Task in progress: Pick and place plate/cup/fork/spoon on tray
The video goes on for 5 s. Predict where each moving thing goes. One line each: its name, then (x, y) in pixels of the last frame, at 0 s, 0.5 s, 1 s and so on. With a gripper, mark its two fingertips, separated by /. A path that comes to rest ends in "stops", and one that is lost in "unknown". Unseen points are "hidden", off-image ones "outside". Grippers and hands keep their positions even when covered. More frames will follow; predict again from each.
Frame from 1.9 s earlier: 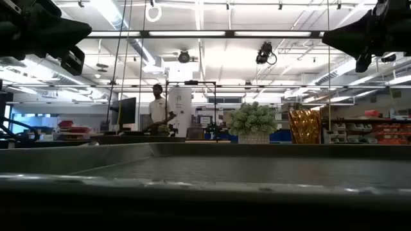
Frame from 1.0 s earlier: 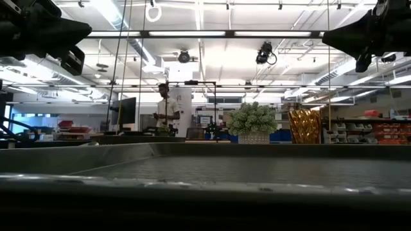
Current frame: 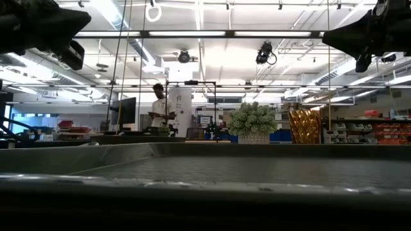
robot's left gripper: (90, 19)/(88, 17) (98, 27)/(97, 24) (100, 25)/(99, 23) outside outside (111, 9)/(111, 8) (113, 12)/(112, 11) (114, 16)/(114, 14) (114, 17)/(114, 15) stops
robot's right gripper: (323, 36)/(322, 39) (323, 36)/(322, 39) (323, 31)/(323, 35) (321, 30)/(321, 33) (319, 38)/(320, 40) (306, 49)/(308, 51) (305, 95)/(305, 97) (357, 118)/(349, 119) (373, 141)/(360, 139) (378, 156)/(362, 153) (360, 154)/(347, 151)

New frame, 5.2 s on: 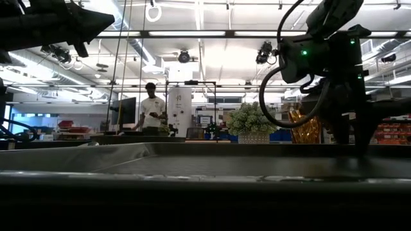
gray rectangular tray: (209, 175) (208, 179) (208, 183) (207, 185) stops
robot's left gripper: (115, 19)/(115, 18) (115, 19)/(115, 18) (115, 19)/(115, 18) (115, 19)/(115, 18) (115, 19)/(115, 18) (116, 22)/(116, 21) (121, 31)/(120, 29) (119, 65)/(117, 63) (127, 85)/(124, 80) (149, 124)/(147, 125) (153, 136)/(153, 141)
robot's right gripper: (360, 153)/(346, 151) (353, 153)/(339, 150) (356, 155)/(347, 153) (357, 155)/(352, 155) (348, 142)/(347, 142) (346, 139)/(345, 139) (335, 139)/(333, 138) (340, 128)/(338, 124) (309, 113)/(312, 111) (307, 105)/(310, 102) (310, 105)/(310, 101)

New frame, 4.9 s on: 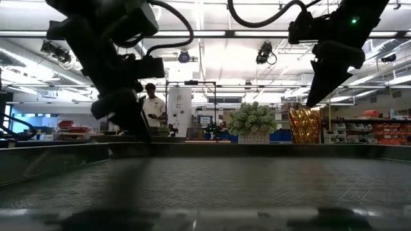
amber textured cup: (305, 129) (305, 129) (305, 129) (305, 129) (305, 129) (305, 129) (305, 129) (305, 129) (301, 129) (305, 123) (297, 110)
robot's left gripper: (152, 138)/(152, 142) (155, 135)/(156, 139) (158, 144)/(158, 147) (168, 105)/(168, 106) (163, 63)/(164, 62) (154, 45)/(153, 40) (145, 45)/(144, 38) stops
robot's right gripper: (309, 105)/(310, 101) (308, 88)/(309, 87) (303, 75)/(304, 75) (296, 78)/(298, 77) (299, 94)/(301, 95) (299, 98)/(301, 99) (301, 107)/(302, 108) (299, 113)/(299, 113) (298, 113)/(298, 113) (302, 105)/(302, 105) (298, 87)/(298, 87)

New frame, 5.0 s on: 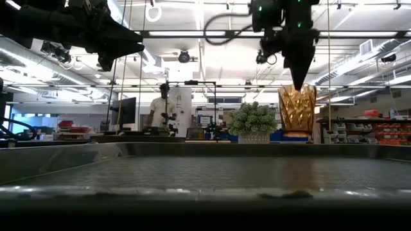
amber textured cup: (297, 110) (324, 113) (350, 116) (365, 119) stops
robot's left gripper: (145, 47)/(144, 39) (145, 47)/(144, 38) (145, 47)/(144, 38) (145, 47)/(144, 38) (146, 57)/(146, 49) (136, 93)/(140, 89) (122, 113)/(128, 111) (120, 125)/(125, 124) (117, 135)/(123, 135) (115, 140)/(120, 140) (117, 140)/(117, 140)
robot's right gripper: (298, 87)/(298, 87) (329, 63)/(329, 63) (360, 74)/(360, 74) (367, 88)/(366, 89) (373, 75)/(369, 79) (339, 54)/(336, 57) (317, 46)/(315, 49) (305, 31)/(304, 36) (300, 30)/(298, 34) stops

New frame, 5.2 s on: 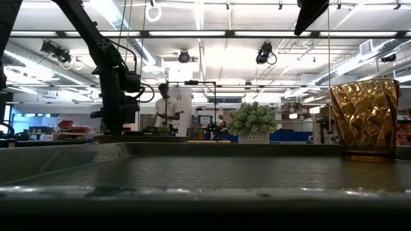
dark round plate: (141, 141) (148, 140) (154, 135) (155, 135) (162, 137) (164, 140) (165, 141) (166, 141) (169, 138) (172, 127) (182, 120)
robot's left gripper: (117, 140)/(118, 140) (126, 136)/(126, 136) (137, 126)/(137, 125) (140, 127)/(140, 127) (144, 134)/(144, 134) (144, 135)/(148, 135) (142, 146)/(145, 146) (145, 145)/(145, 145) (150, 138)/(150, 138) (154, 125)/(154, 125) (164, 124)/(164, 124)
robot's right gripper: (299, 29)/(298, 34) (298, 29)/(297, 34) (299, 29)/(297, 34) (296, 27)/(294, 32) (295, 26)/(293, 32) (294, 26)/(293, 32) (294, 26)/(293, 31) (293, 27)/(292, 32) stops

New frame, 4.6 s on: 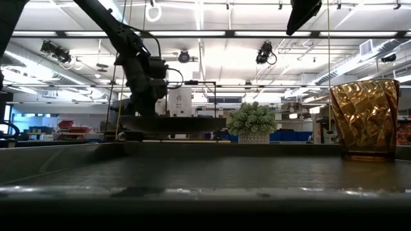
dark round plate: (173, 124) (184, 119) (216, 114) (265, 109) (306, 121) (310, 147) (312, 153) (310, 153) (310, 153) (311, 153) (337, 151)
robot's left gripper: (154, 125)/(154, 125) (167, 122)/(167, 122) (193, 105)/(193, 105) (207, 111)/(208, 110) (225, 120)/(226, 119) (228, 128)/(229, 127) (226, 129)/(231, 125) (224, 115)/(225, 113) (180, 109)/(174, 108) (166, 150)/(163, 150) (210, 152)/(209, 152)
robot's right gripper: (291, 29)/(290, 34) (290, 29)/(289, 34) (298, 34)/(296, 38) (301, 35)/(298, 39) (298, 33)/(296, 37) (296, 32)/(294, 37) (296, 32)/(294, 37) (296, 32)/(294, 37) (294, 31)/(292, 35) stops

